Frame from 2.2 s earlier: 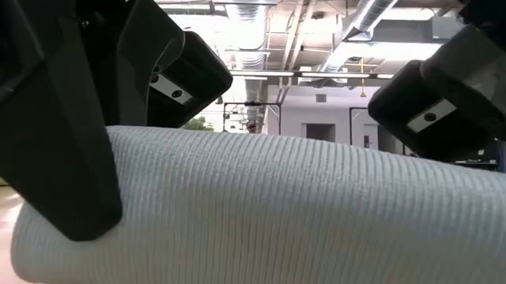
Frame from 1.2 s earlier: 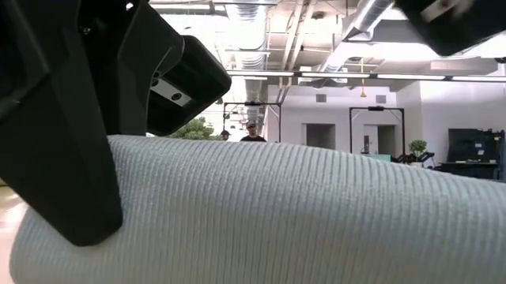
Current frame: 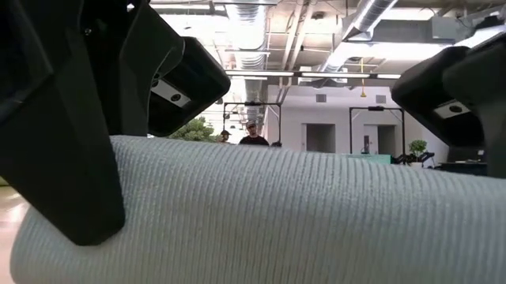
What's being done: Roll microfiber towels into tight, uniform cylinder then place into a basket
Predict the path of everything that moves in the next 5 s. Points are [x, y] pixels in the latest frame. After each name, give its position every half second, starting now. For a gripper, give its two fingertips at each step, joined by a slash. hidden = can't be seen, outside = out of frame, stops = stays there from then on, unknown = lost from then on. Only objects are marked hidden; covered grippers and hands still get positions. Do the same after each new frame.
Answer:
light blue microfiber towel: [273, 219] [307, 226] [292, 230] [355, 222] [378, 216] [379, 219] [370, 209] [374, 217] [373, 221] [370, 222] [360, 212]
robot's left gripper: [131, 238]/[123, 239] [157, 223]/[127, 229] [318, 89]/[290, 98] [378, 132]/[383, 132] [376, 144]/[389, 143] [419, 213]/[460, 218] [453, 265]/[473, 268] [393, 276]/[394, 278] [331, 282]/[332, 282] [301, 250]/[301, 251] [252, 221]/[254, 226]
robot's right gripper: outside outside outside outside outside outside outside outside outside/[463, 197] outside/[461, 81] outside/[409, 165]

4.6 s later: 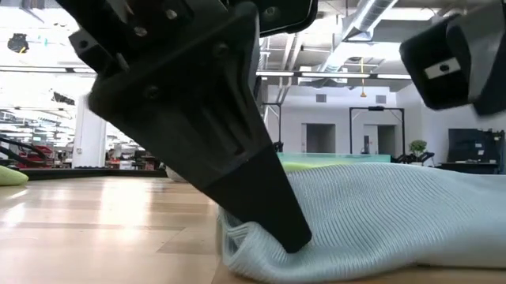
light blue microfiber towel: [372, 219] [357, 210] [345, 210] [342, 212] [344, 208] [344, 215] [347, 220] [364, 225] [381, 215] [387, 205] [390, 201]
robot's left gripper: [304, 245]/[304, 245] [248, 205]/[249, 208] [297, 123]/[305, 112] [189, 173]/[183, 174] [253, 145]/[260, 139] [262, 127]/[273, 125] [283, 181]/[291, 188] [282, 223]/[284, 237] [311, 191]/[305, 203] [371, 76]/[381, 73] [390, 140]/[414, 147]
robot's right gripper: outside/[470, 105] outside/[389, 180] [454, 212]/[365, 175] [446, 222]/[362, 185] outside/[379, 158] [480, 221]/[371, 188] [416, 280]/[373, 253] [474, 199]/[463, 198] outside [473, 160]/[467, 161] [473, 154]/[466, 156]

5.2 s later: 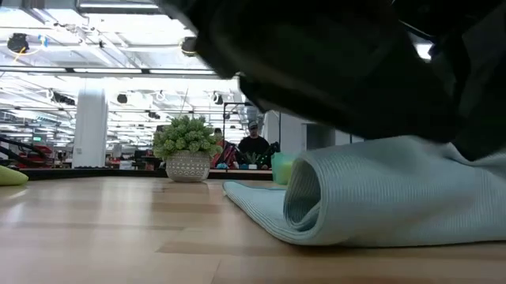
light blue microfiber towel: [391, 199] [391, 204] [391, 202] [387, 215] [386, 217] [382, 218] [378, 218] [374, 218] [371, 214] [376, 210] [391, 216]
robot's left gripper: [417, 141]/[451, 137] [403, 197]/[434, 204] [421, 215]/[430, 216] [395, 241]/[397, 242] [386, 245]/[389, 246] [351, 195]/[353, 194] [351, 187]/[352, 186] [308, 212]/[311, 213] [289, 211]/[293, 216] [272, 161]/[274, 160] [275, 139]/[275, 139]
robot's right gripper: [469, 150]/[464, 152] [471, 151]/[463, 154] [468, 133]/[447, 141] outside/[497, 78] outside outside outside outside outside outside outside

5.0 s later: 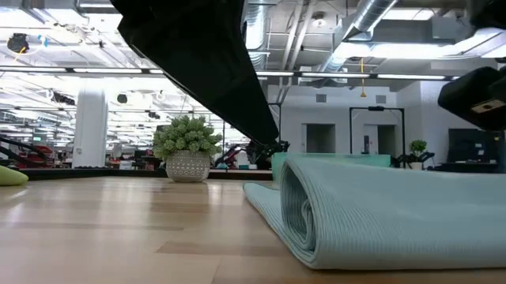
light blue microfiber towel: [391, 216] [391, 216] [391, 217] [387, 222] [383, 226] [383, 227] [383, 227] [383, 227] [384, 228] [388, 228] [389, 226]
robot's left gripper: [275, 139]/[275, 139] [314, 150]/[314, 149] [290, 153]/[290, 153] [300, 207]/[300, 207] [280, 204]/[280, 204] [302, 186]/[302, 186] [306, 182]/[306, 182] [305, 183]/[305, 183] [304, 182]/[304, 182] [296, 185]/[296, 185] [264, 213]/[264, 213]
robot's right gripper: outside outside/[502, 162] outside outside outside outside outside outside outside/[467, 159] outside outside

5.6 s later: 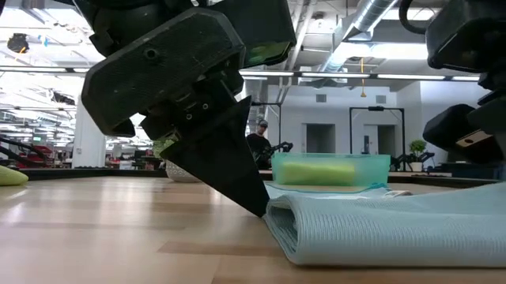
light blue microfiber towel: [391, 225] [391, 226] [391, 227] [394, 228] [391, 228] [391, 228] [391, 228] [391, 224] [397, 213] [403, 202] [412, 192]
robot's left gripper: [264, 219]/[264, 219] [289, 172]/[289, 172] [284, 189]/[284, 189] [277, 197]/[277, 197] [313, 141]/[313, 141] [307, 166]/[307, 166] [362, 138]/[362, 138] [371, 134]/[371, 134] [369, 167]/[369, 167] [365, 209]/[365, 209] [374, 184]/[374, 185]
robot's right gripper: outside outside/[504, 208] outside outside outside outside outside/[493, 160] outside/[450, 220] outside/[474, 228] outside outside

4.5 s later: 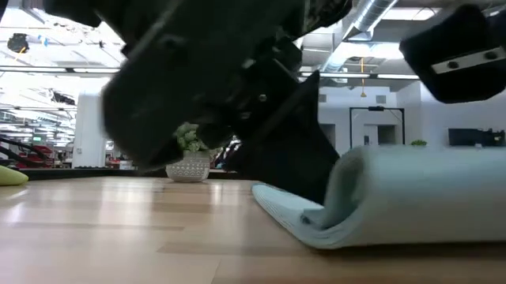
light blue microfiber towel: [403, 202] [412, 192] [411, 210] [419, 175] [407, 205] [395, 200] [391, 207] [388, 212] [384, 217] [381, 218] [380, 214]
robot's left gripper: [365, 209]/[365, 209] [374, 184]/[374, 185] [362, 190]/[362, 190] [365, 205]/[365, 205] [341, 226]/[341, 226] [318, 167]/[318, 167] [359, 172]/[359, 172] [332, 197]/[332, 197] [328, 205]/[328, 205] [313, 184]/[313, 184] [285, 201]/[285, 201]
robot's right gripper: outside outside outside outside [439, 166]/[434, 167] [408, 157]/[403, 159] [401, 176]/[388, 178] [431, 112]/[400, 123] [476, 171]/[471, 171] [471, 196]/[463, 196] [452, 153]/[443, 154]

